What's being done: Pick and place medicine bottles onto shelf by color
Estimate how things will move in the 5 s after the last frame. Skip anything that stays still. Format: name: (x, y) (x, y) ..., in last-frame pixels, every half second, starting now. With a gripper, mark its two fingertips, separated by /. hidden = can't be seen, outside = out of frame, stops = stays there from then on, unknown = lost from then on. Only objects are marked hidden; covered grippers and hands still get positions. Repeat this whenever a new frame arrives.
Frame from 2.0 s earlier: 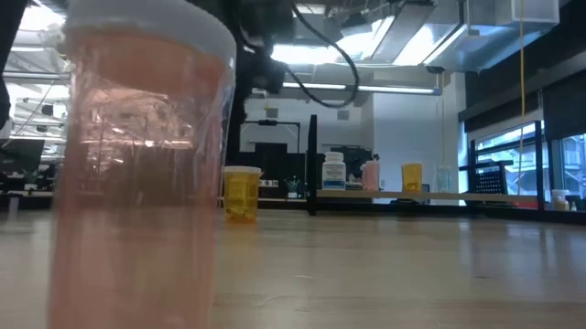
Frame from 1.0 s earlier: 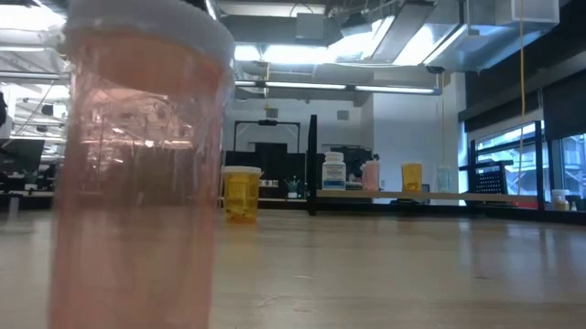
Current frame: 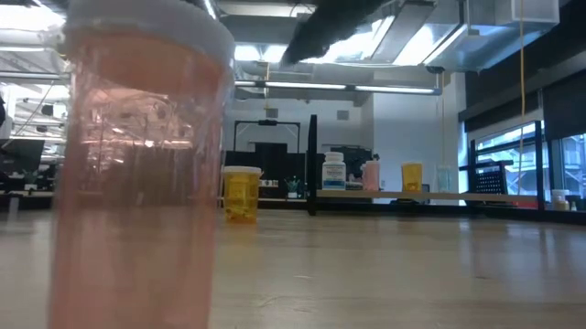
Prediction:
robot's left gripper: (175, 50)/(192, 30) (173, 50)/(189, 30) (173, 50)/(189, 30) (173, 50)/(189, 30) (173, 50)/(189, 30) (171, 45)/(156, 12) stops
robot's right gripper: (292, 49)/(281, 64) (272, 125)/(266, 133) (269, 123)/(264, 130) (259, 115)/(253, 122) (256, 146)/(252, 148) (254, 146)/(253, 148) (254, 146)/(253, 148) (253, 144)/(251, 147) (247, 139)/(247, 144) (247, 140)/(247, 146) (243, 155)/(244, 159)

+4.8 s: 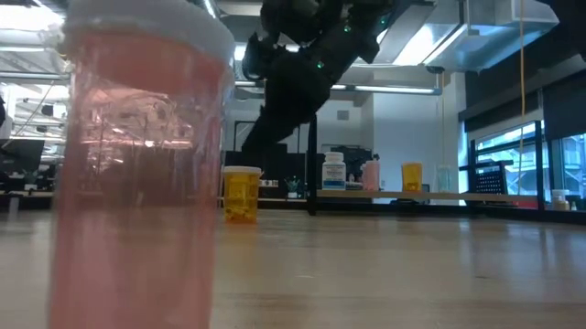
orange pill bottle with white cap: (241, 195) (241, 195) (241, 195) (242, 192) (244, 182) (252, 149) (265, 103) (298, 80) (331, 58) (363, 49) (392, 56)
robot's left gripper: (173, 43)/(156, 9) (173, 43)/(156, 9) (173, 43)/(156, 9) (173, 43)/(156, 9) (174, 43)/(156, 9) (174, 42)/(157, 8) (176, 43)/(160, 11) (181, 44)/(169, 20) (188, 26)/(173, 7) (186, 30)/(173, 13) (187, 33)/(174, 18)
robot's right gripper: (245, 152)/(245, 157) (240, 172)/(241, 174) (236, 180)/(238, 180) (233, 178)/(238, 181) (234, 164)/(240, 170) (246, 133)/(253, 143) (250, 82)/(256, 97) (277, 48)/(283, 64) (324, 44)/(331, 53) (335, 28)/(345, 35) (381, 44)/(395, 47)

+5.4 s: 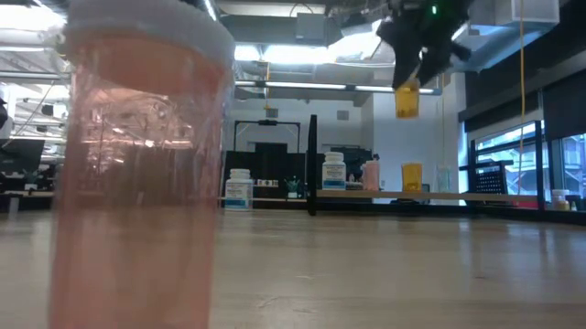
orange pill bottle with white cap: (407, 98) (416, 149) (422, 166) (423, 171) (424, 173) (424, 175) (426, 175) (420, 175) stops
robot's left gripper: (203, 23)/(196, 6) (213, 16)/outside (213, 23)/outside stops
robot's right gripper: (395, 89)/(411, 91) (404, 140)/(423, 140) (409, 159)/(428, 158) (411, 161)/(429, 160) (411, 165)/(430, 163) (411, 166)/(429, 165) (409, 166)/(432, 164) (402, 160)/(423, 157) (392, 127)/(412, 126) (409, 142)/(421, 147) (422, 153)/(423, 153)

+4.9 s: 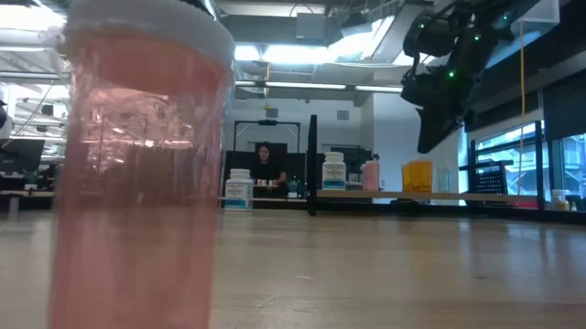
robot's left gripper: (213, 23)/(212, 1) (213, 23)/(212, 1) (213, 23)/(212, 1) (213, 23)/(212, 1) (211, 25)/(211, 3) (197, 38)/(197, 16) (191, 38)/(191, 16) (197, 27)/(182, 3) (199, 18)/outside (200, 20)/outside (209, 12)/outside
robot's right gripper: (420, 153)/(423, 153) (422, 160)/(422, 160) (423, 174)/(424, 174) (424, 171)/(425, 171) (405, 120)/(406, 120) (419, 35)/(419, 35) outside outside outside outside outside

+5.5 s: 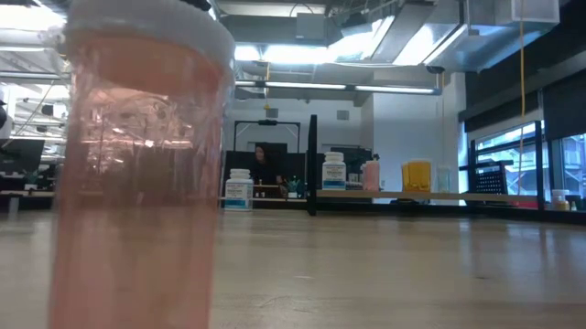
pale blue translucent bottle: hidden hidden hidden hidden hidden hidden hidden (504, 33) (462, 54) (439, 82) (455, 123)
robot's right gripper: outside outside outside outside outside outside outside (568, 13)/(571, 26) (446, 48)/(453, 56) (427, 85)/(438, 88) (462, 126)/(473, 126)

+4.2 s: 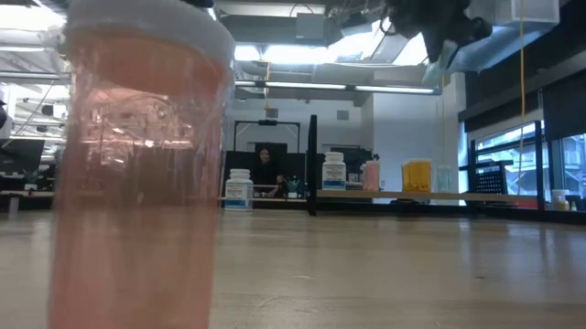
pale blue translucent bottle: (439, 65) (439, 94) (466, 143) (458, 163) (455, 175) (453, 175) (455, 175) (451, 175) (453, 176) (461, 176) (453, 176)
robot's left gripper: (212, 8)/outside (212, 10)/outside (222, 31)/(215, 4) (236, 33)/(231, 7) stops
robot's right gripper: (435, 63)/(445, 68) (431, 96)/(443, 98) (460, 143)/(470, 143) (448, 165)/(458, 165) (451, 175)/(460, 175) (449, 176)/(458, 175) (451, 175)/(461, 174) (443, 176)/(454, 176) (445, 175)/(456, 175) (455, 181)/(467, 180) (448, 180)/(460, 179)

